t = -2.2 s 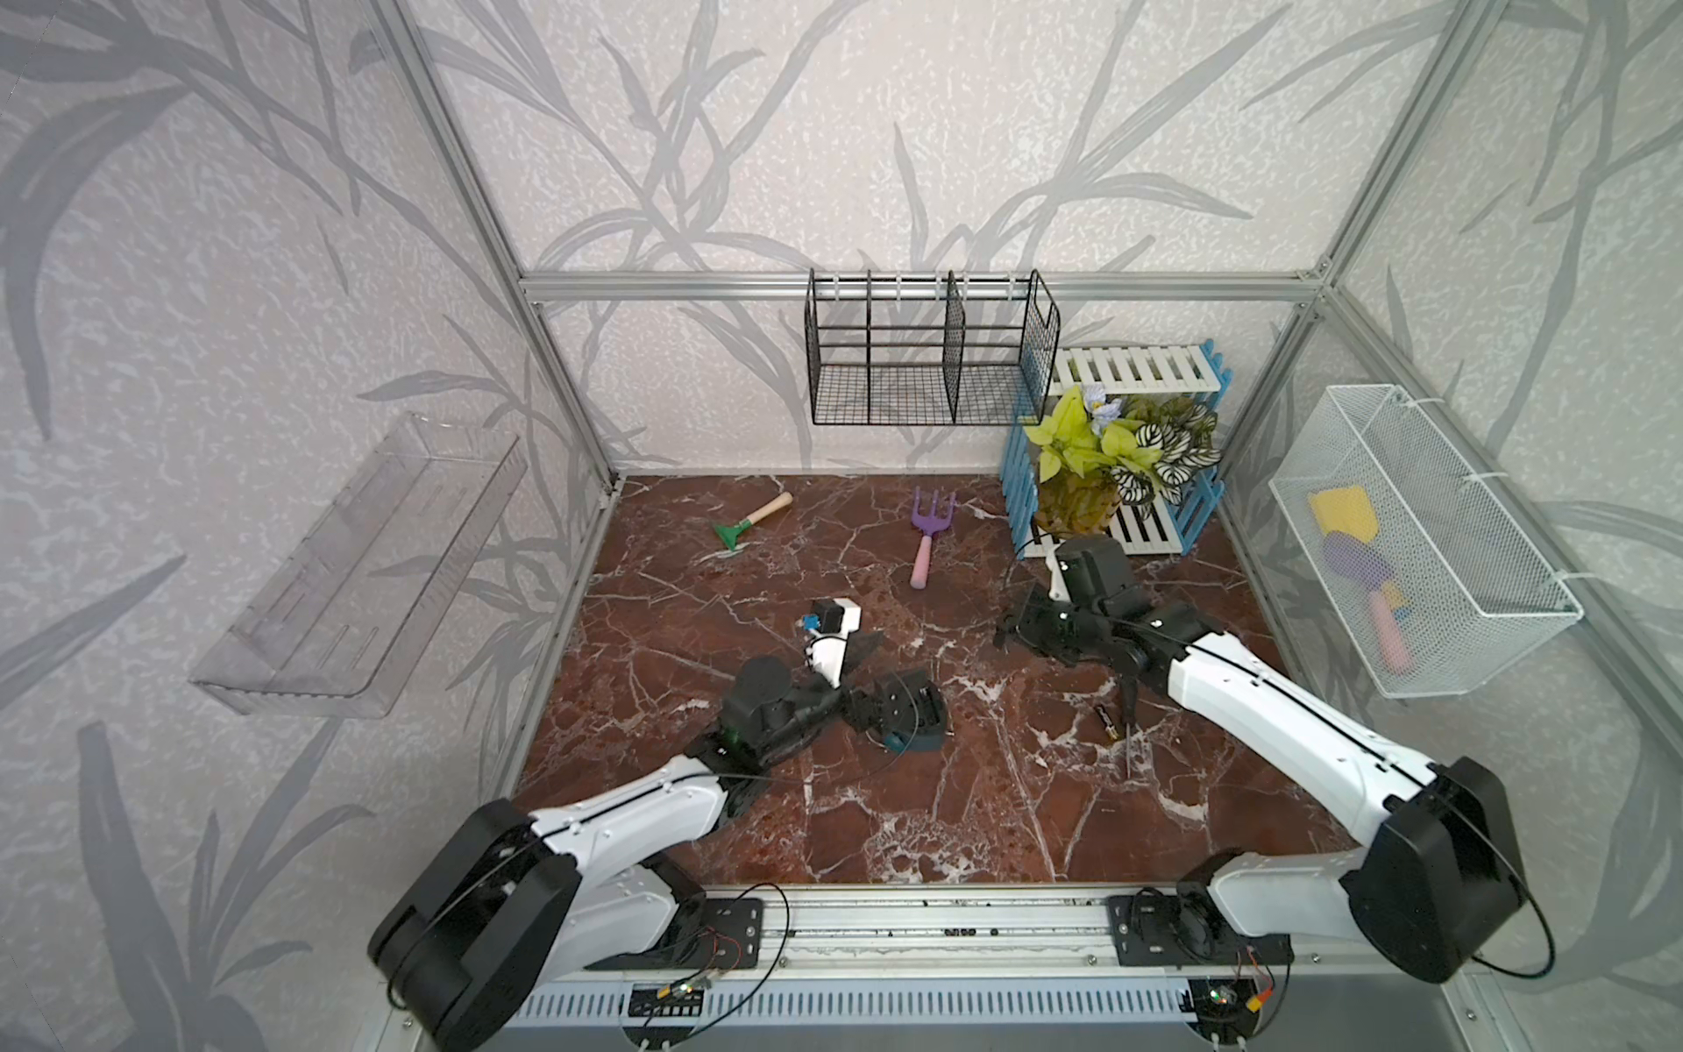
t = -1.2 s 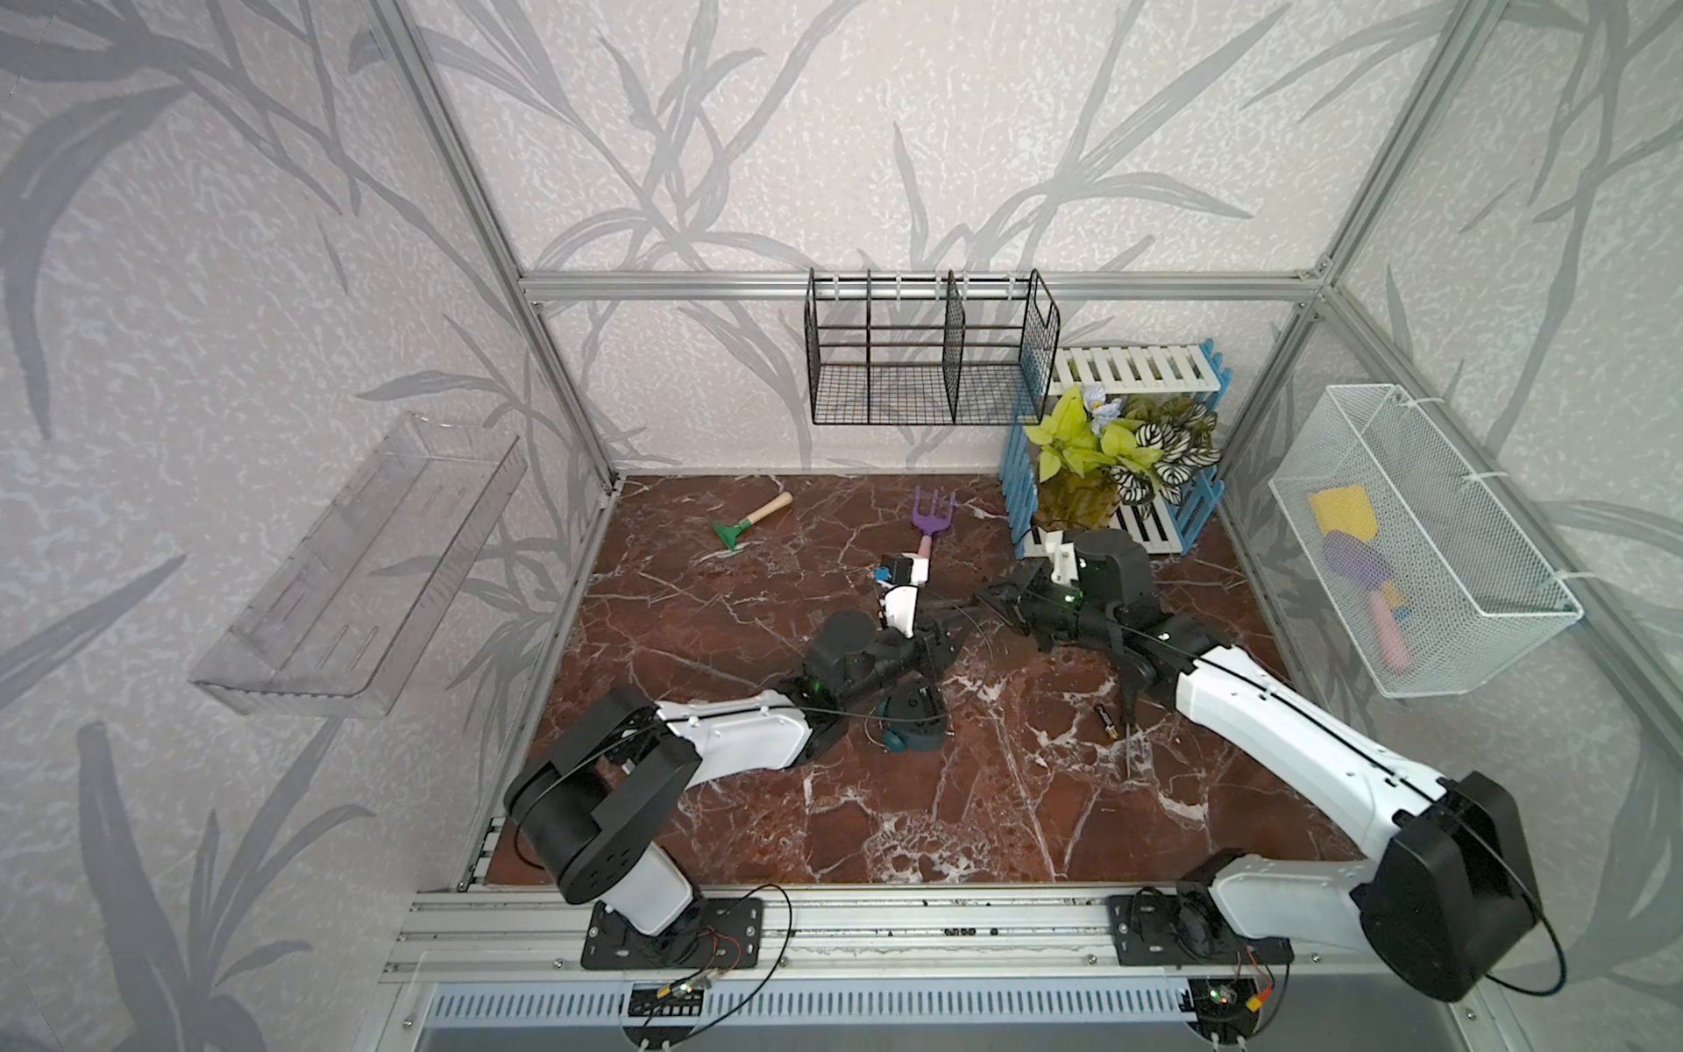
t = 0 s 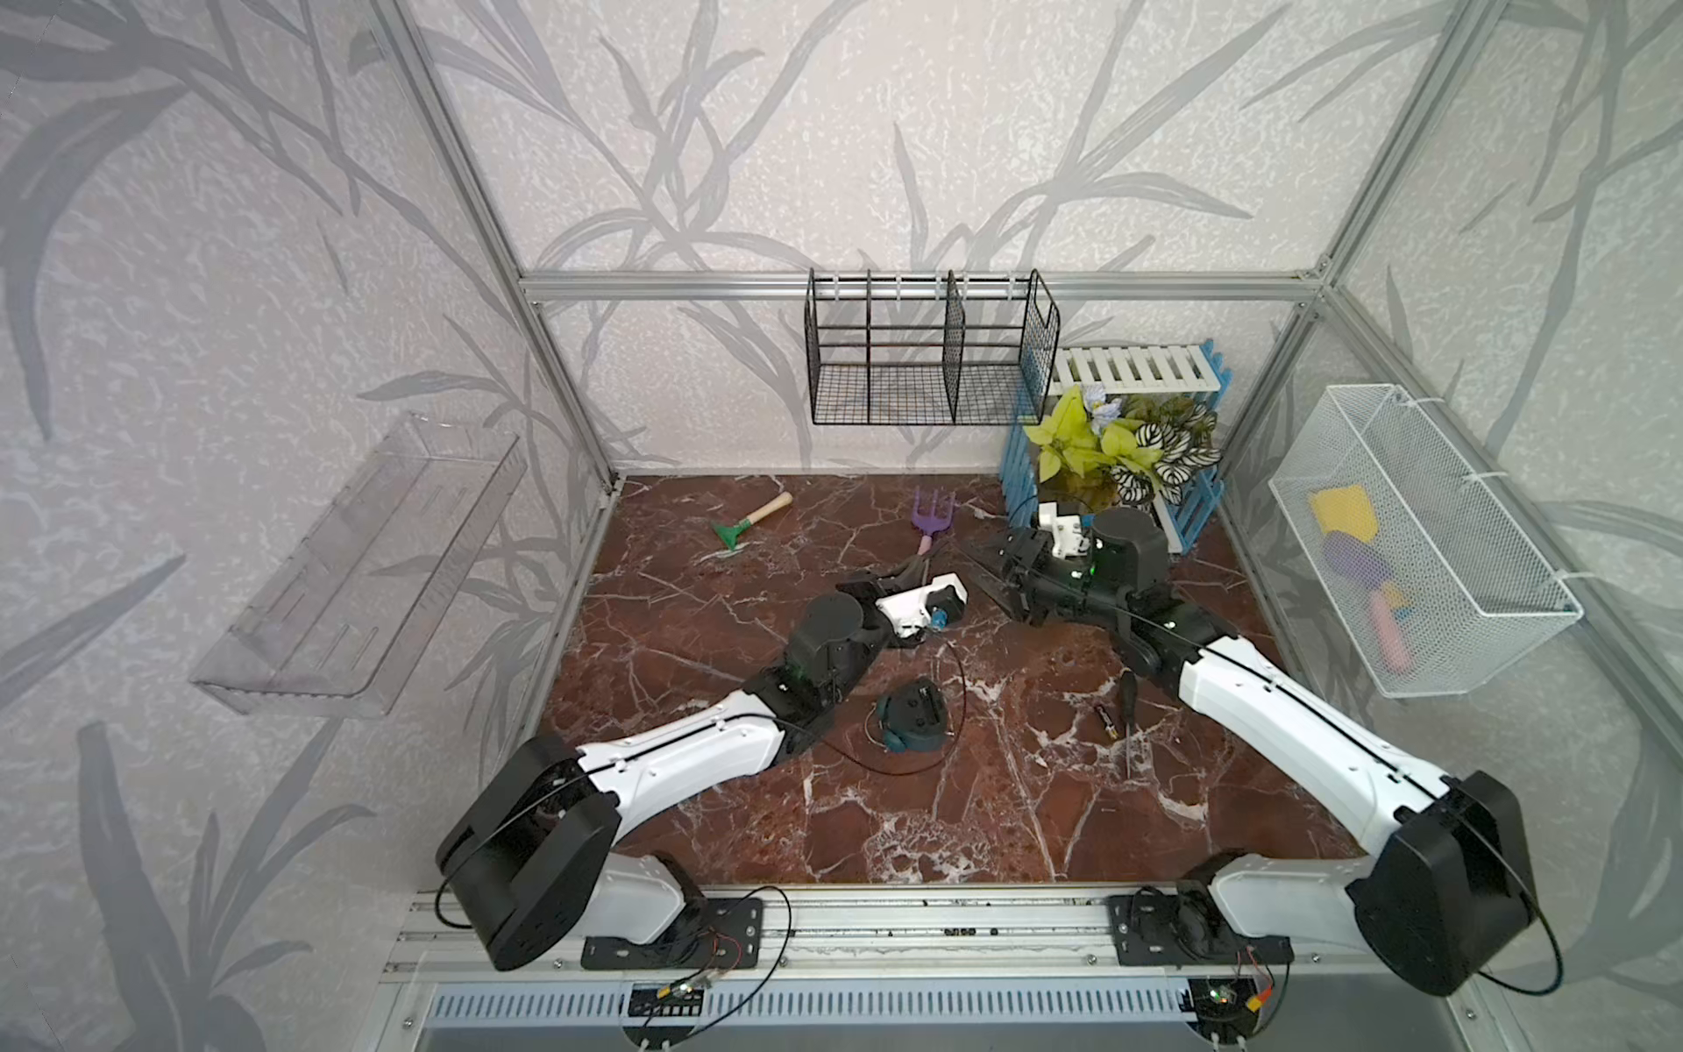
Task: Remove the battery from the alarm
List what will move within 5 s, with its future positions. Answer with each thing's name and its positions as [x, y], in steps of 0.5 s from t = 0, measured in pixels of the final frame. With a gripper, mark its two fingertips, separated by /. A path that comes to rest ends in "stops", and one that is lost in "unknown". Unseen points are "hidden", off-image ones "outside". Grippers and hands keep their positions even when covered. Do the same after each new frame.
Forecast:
dark battery cover: [978, 568] [947, 561] [949, 581] [978, 589] [978, 610] [974, 607] [963, 594] [964, 586] [961, 586] [946, 631] [930, 682]
left gripper: [926, 571]/[913, 565] [915, 573]/[901, 567] [881, 584]/[865, 576] [920, 668]/[926, 642] [962, 644]/[960, 626] [966, 630]/[964, 617] [964, 619]/[961, 606] [967, 610]/[963, 600] [952, 617]/[950, 602] [907, 668]/[908, 641] [873, 712]/[872, 678]
right gripper: [978, 576]/[984, 563] [947, 563]/[953, 553] [949, 584]/[955, 573] [983, 589]/[986, 579] [984, 613]/[986, 602] [981, 608]/[983, 598] [974, 585]/[974, 577] [967, 561]/[967, 553] [961, 565]/[961, 557] [944, 618]/[944, 609] [928, 679]/[928, 668]

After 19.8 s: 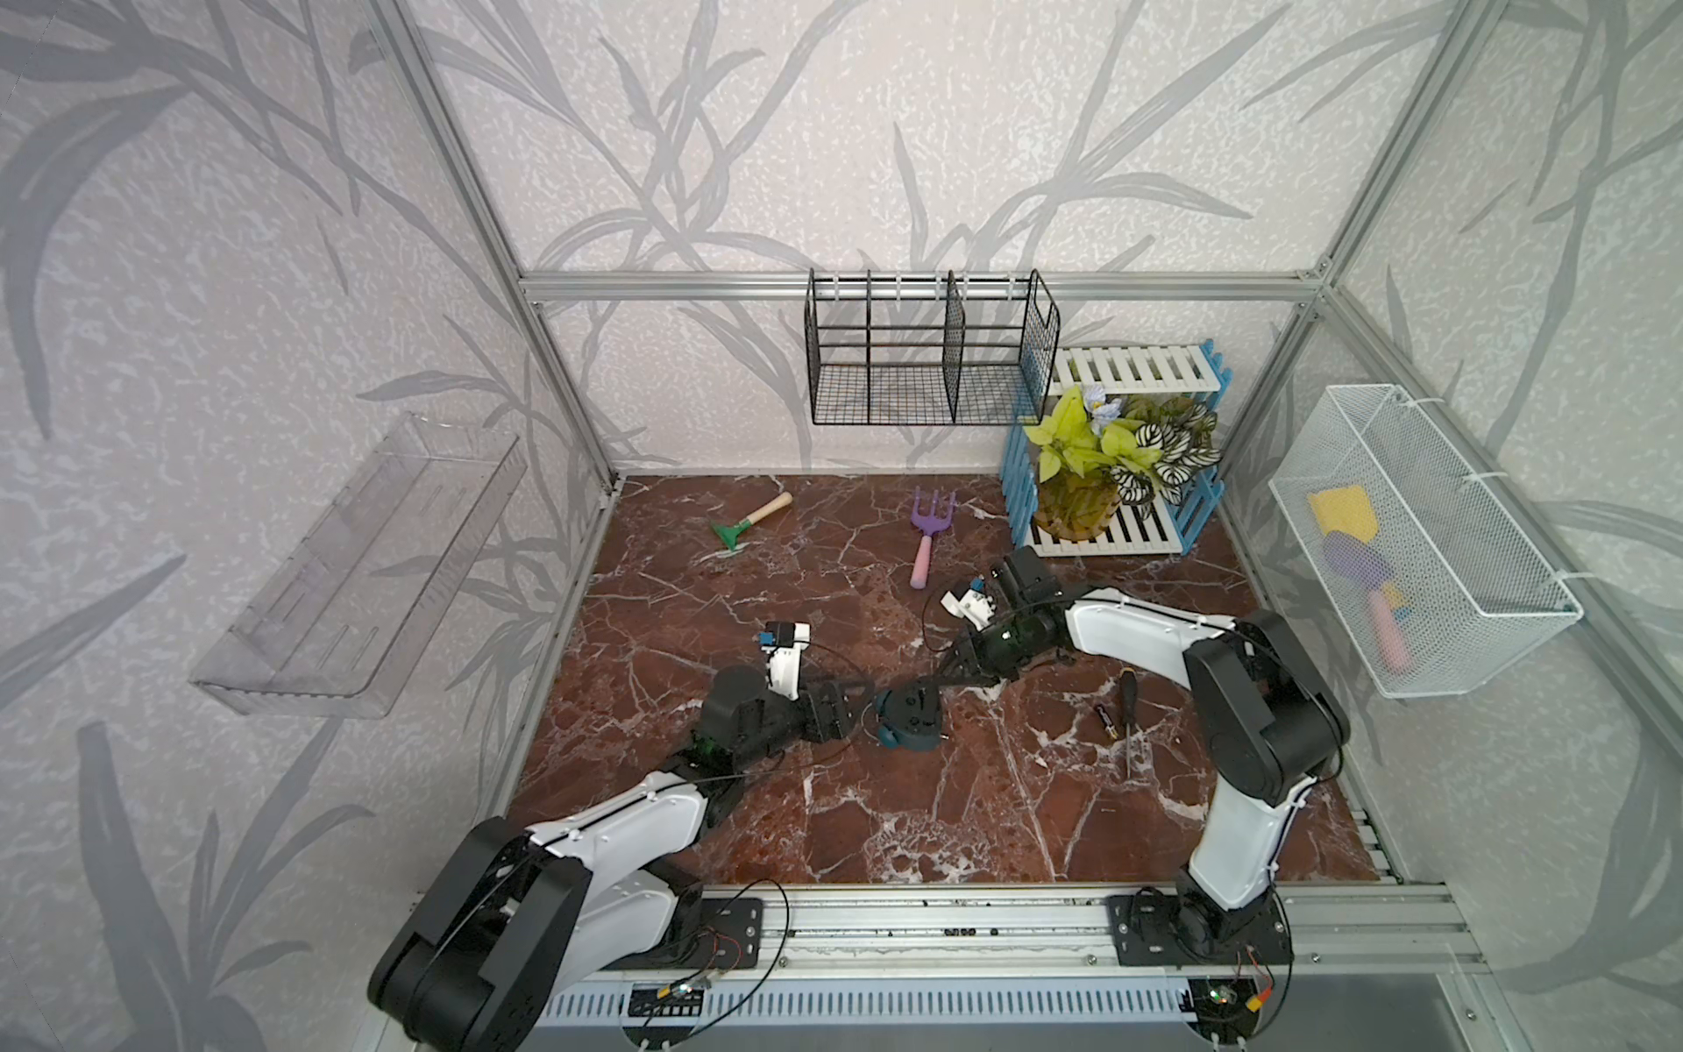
teal alarm clock: [905, 715] [905, 715] [905, 715] [905, 715] [905, 715] [905, 715] [905, 715] [905, 715] [867, 692] [815, 737] [833, 723]
left gripper: [870, 715]/[870, 684] [870, 715]/[870, 684] [870, 715]/[870, 684] [870, 715]/[870, 684] [870, 715]/[870, 684] [870, 715]/[870, 684] [870, 725]/[870, 695] [881, 726]/[879, 702] [854, 703]/[849, 675] [803, 735]/[821, 716] [827, 720]/[851, 707]
right gripper: [931, 681]/[931, 673] [925, 681]/[925, 673] [927, 681]/[927, 673] [932, 693]/[932, 683] [934, 697]/[934, 686] [934, 697]/[934, 686] [930, 676]/[930, 667] [937, 672]/[937, 664] [951, 663]/[951, 655] [955, 660]/[955, 652] [977, 655]/[977, 645]

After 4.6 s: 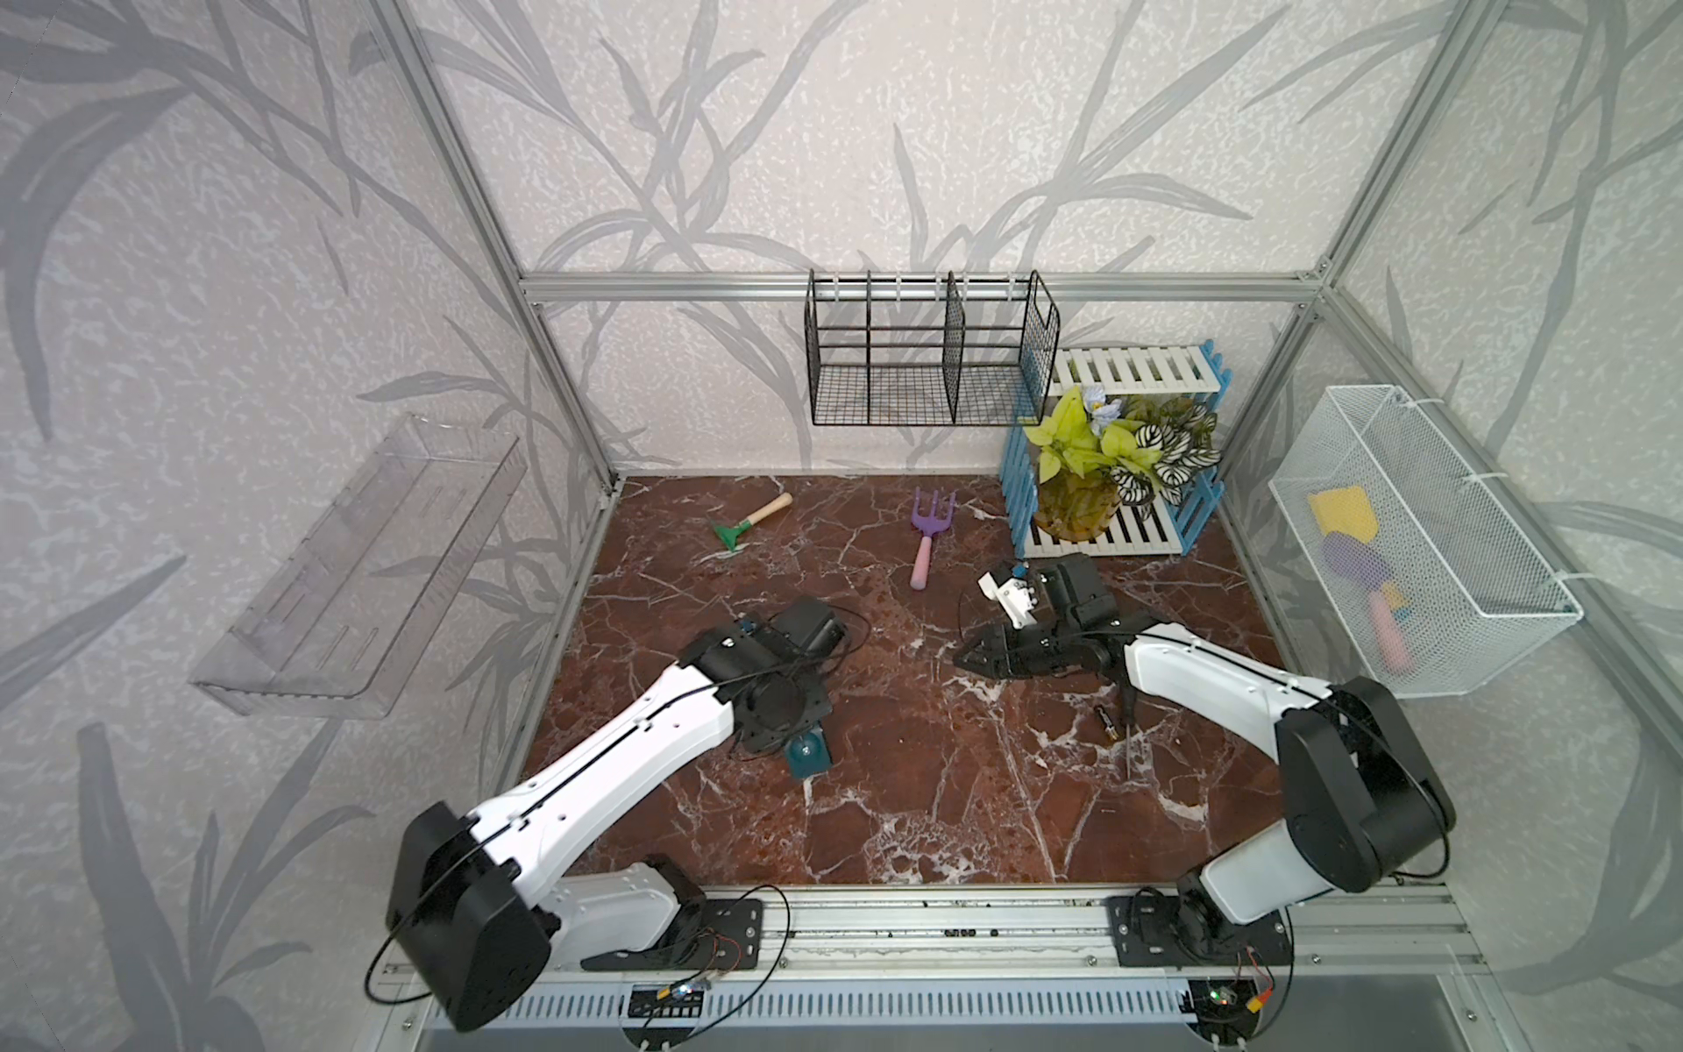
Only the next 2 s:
teal alarm clock: [805, 750] [840, 716] [870, 686] stops
left gripper: [792, 744]/[815, 729] [837, 713]/[860, 702] [883, 680]/[905, 670] [861, 647]/[889, 631] [718, 634]/[783, 624]
right gripper: [955, 660]/[955, 652] [983, 653]/[983, 644] [1020, 646]/[1020, 632] [1085, 642]/[1103, 615] [1107, 636]/[1167, 621]

